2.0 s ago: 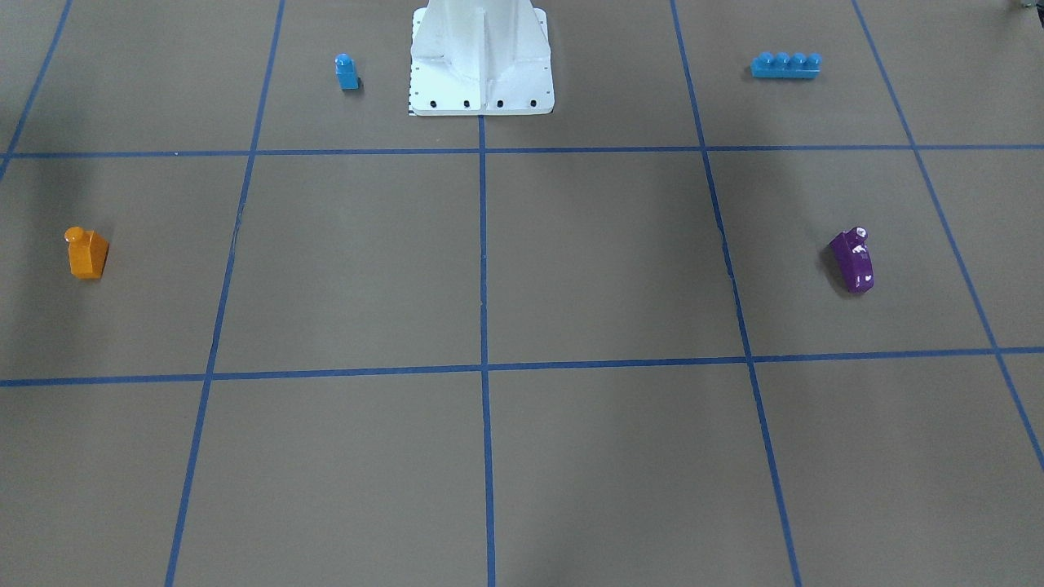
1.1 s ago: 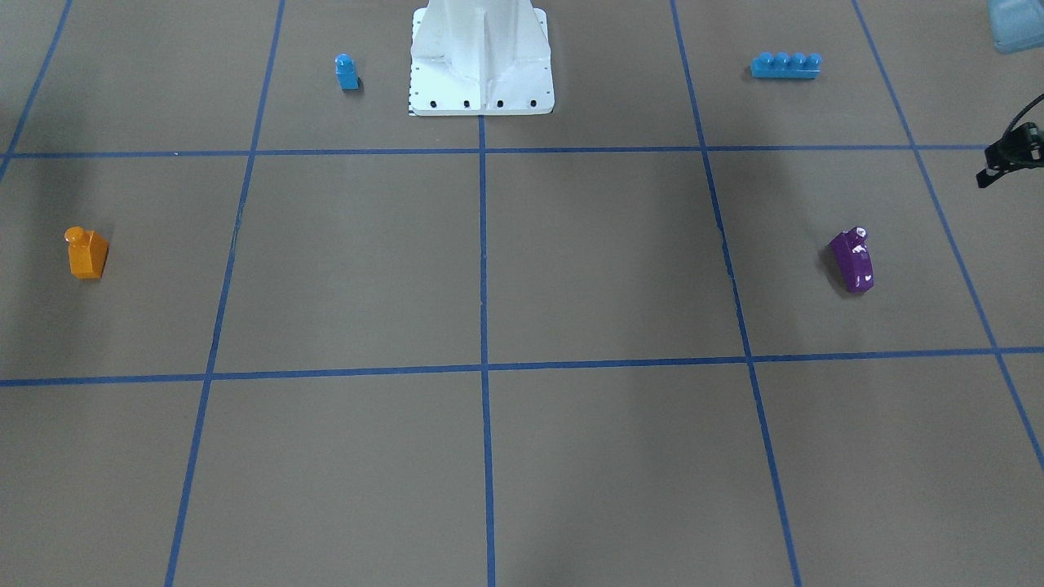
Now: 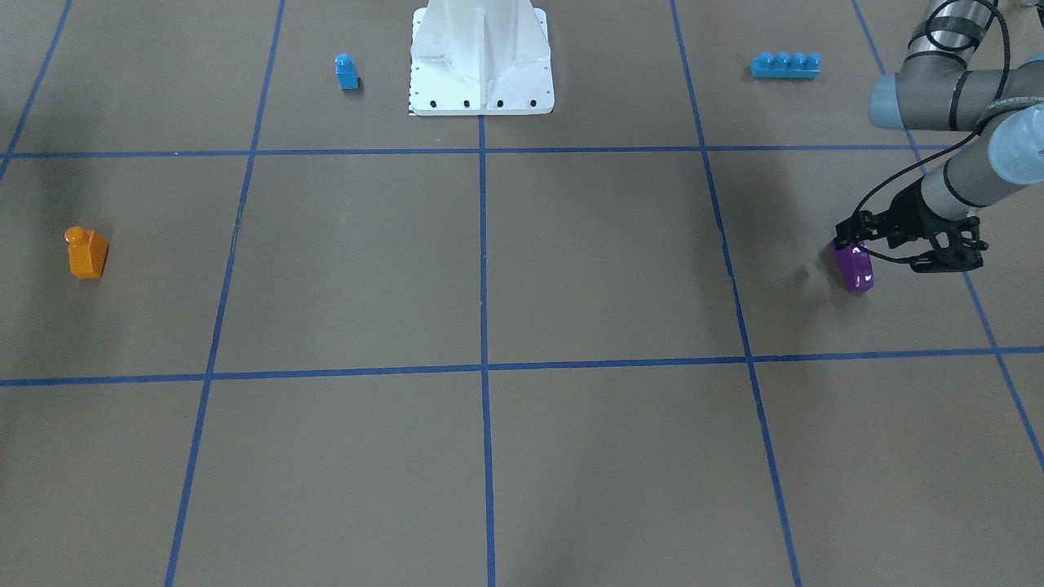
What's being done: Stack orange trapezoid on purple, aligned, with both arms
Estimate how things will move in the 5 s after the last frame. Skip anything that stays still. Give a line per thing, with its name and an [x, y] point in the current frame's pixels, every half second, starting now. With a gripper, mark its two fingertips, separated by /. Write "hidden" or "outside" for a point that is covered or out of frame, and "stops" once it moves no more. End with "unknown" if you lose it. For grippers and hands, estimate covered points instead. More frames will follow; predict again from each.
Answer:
purple trapezoid block: [851, 261] [848, 262] [784, 261] [679, 258] [583, 254] [486, 250] [480, 255] [480, 262] [478, 267] stops
robot's left gripper: [889, 243]/[839, 244] [867, 250]/[832, 251] [823, 256]/[804, 257] [668, 237]/[648, 237] [529, 227]/[508, 227] [488, 236]/[467, 237] [487, 251]/[467, 251] [488, 253]/[468, 253] [489, 254]/[468, 255] [495, 249]/[442, 249] [498, 228]/[435, 228]
robot's right gripper: outside outside outside outside outside outside outside outside outside [15, 208]/outside [57, 227]/outside

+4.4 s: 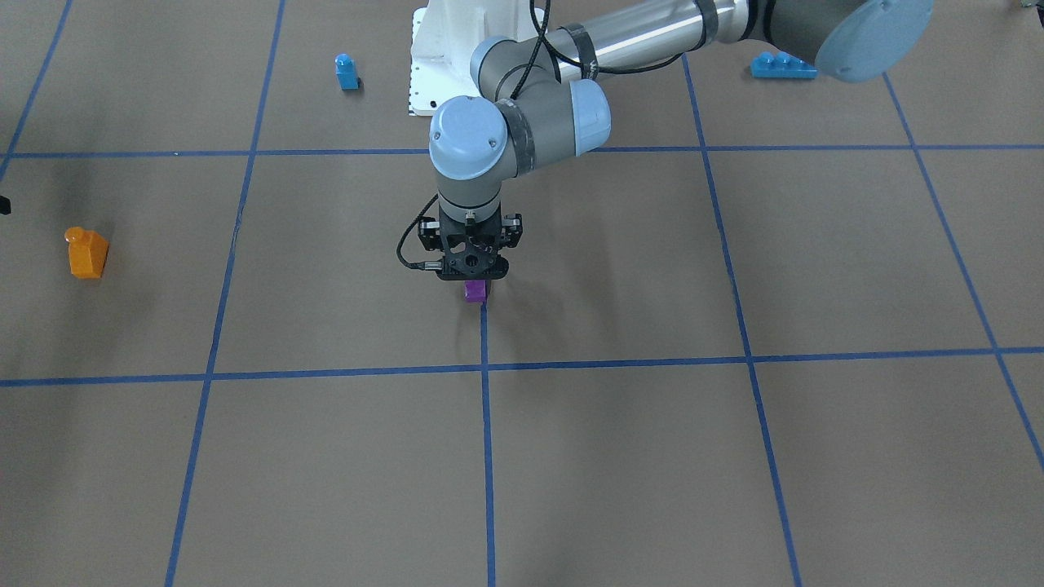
orange trapezoid block: [86, 253] [86, 253] [86, 253] [86, 253] [84, 253] [121, 254] [272, 265] [349, 260] [405, 251] [461, 242] [477, 240]
robot's left gripper: [491, 252]/[454, 253] [498, 230]/[435, 231] [498, 226]/[435, 226] [499, 227]/[436, 226] [501, 228]/[438, 228] [583, 219]/[522, 216] [709, 202]/[650, 194] [729, 200]/[671, 194] stops
robot's right gripper: [5, 206]/outside [47, 221]/outside [82, 239]/[19, 243] [102, 243]/[42, 249] [98, 248]/[71, 251] [132, 246]/[110, 249] [271, 266]/[248, 267] [428, 248]/[405, 248] [485, 231]/[463, 231] [492, 239]/[470, 239] [487, 244]/[465, 245]

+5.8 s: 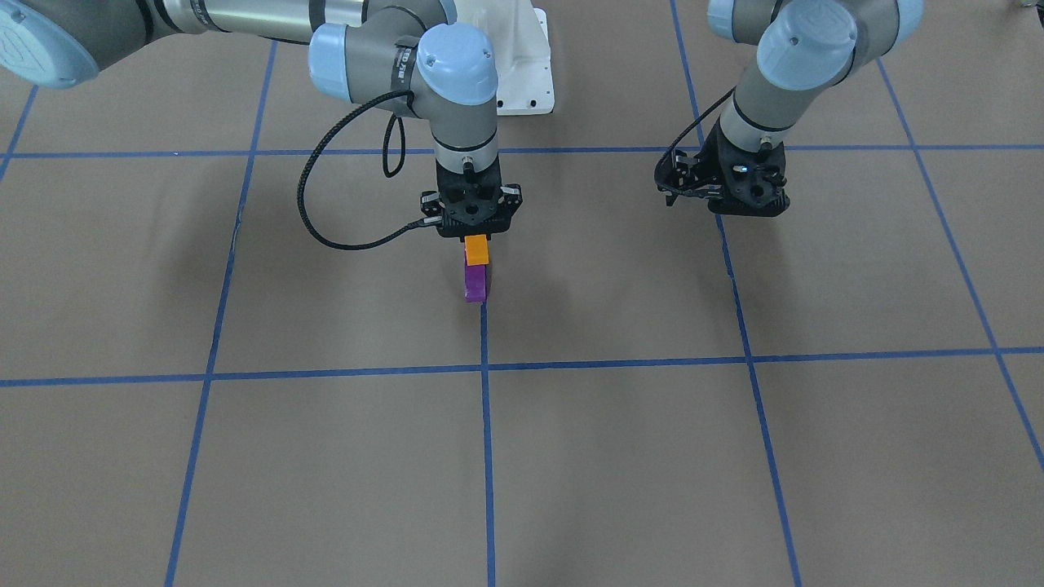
robot's left gripper: [729, 204]/[671, 201] [729, 204]/[671, 200] [728, 204]/[670, 201] [728, 204]/[670, 200] [728, 204]/[670, 201] [728, 204]/[670, 200] [728, 204]/[670, 200] [728, 204]/[670, 200] [730, 204]/[672, 200] [781, 209]/[720, 204] [917, 215]/[852, 204]
robot's right gripper: [487, 241]/[466, 242] [487, 241]/[466, 244] [486, 243]/[465, 245] [486, 247]/[464, 249] [484, 250]/[463, 250] [484, 251]/[463, 252] [484, 251]/[463, 252] [492, 249]/[456, 251] [500, 247]/[441, 250] [400, 255]/[338, 255] [176, 264]/[107, 267]

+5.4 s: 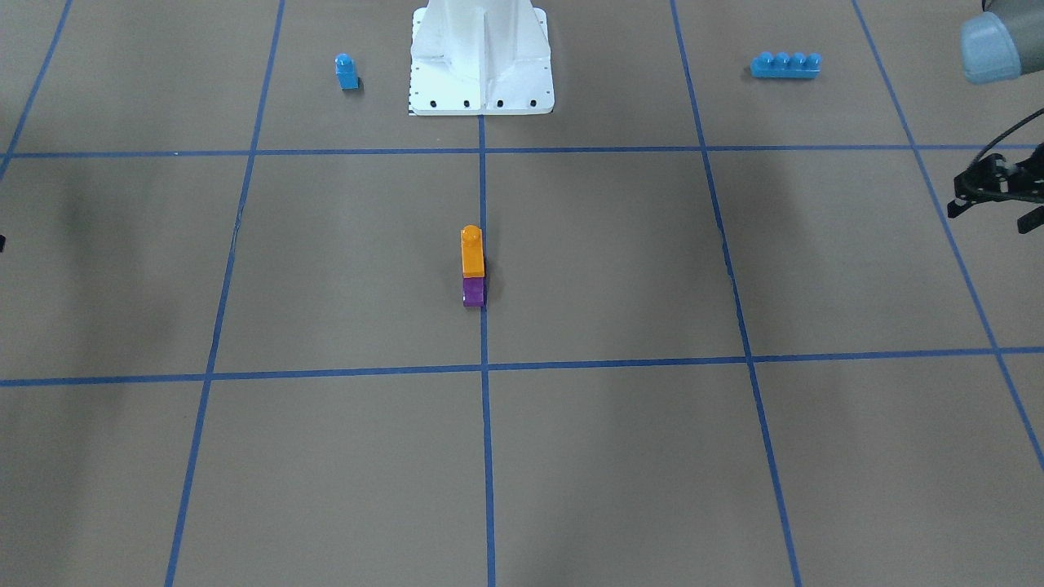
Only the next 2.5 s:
robot's left gripper: [1017, 227]/[952, 213] outside/[1019, 217] outside/[1038, 213] outside/[1036, 208] outside/[1031, 201] outside/[1027, 184]

